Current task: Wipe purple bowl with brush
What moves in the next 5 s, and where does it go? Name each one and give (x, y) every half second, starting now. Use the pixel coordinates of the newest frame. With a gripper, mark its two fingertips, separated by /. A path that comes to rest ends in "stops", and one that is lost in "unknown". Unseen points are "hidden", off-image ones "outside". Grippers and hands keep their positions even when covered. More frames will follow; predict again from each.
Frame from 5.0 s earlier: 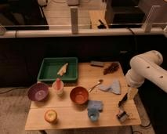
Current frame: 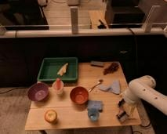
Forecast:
robot's right gripper: (128, 111)/(117, 95) (129, 112)/(118, 96) (130, 113)/(118, 97) (130, 113)/(119, 97) (128, 111)/(120, 99) (126, 108)/(121, 101) (126, 104)/(125, 103) (128, 104)/(126, 101) (130, 106)/(126, 99) (129, 106)/(125, 99) (129, 104)/(127, 100)

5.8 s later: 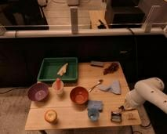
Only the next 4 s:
brush with black handle: (122, 113) (122, 112) (122, 111) (121, 110) (121, 109) (121, 109) (121, 108) (121, 107) (121, 106)
robot's right gripper: (129, 112)/(120, 97) (129, 115)/(118, 97) (128, 115)/(115, 98) (124, 112)/(116, 101) (121, 108)/(119, 105) (119, 107)/(117, 106) (121, 104)/(120, 103) (123, 102)/(122, 101) (121, 100)/(120, 99)

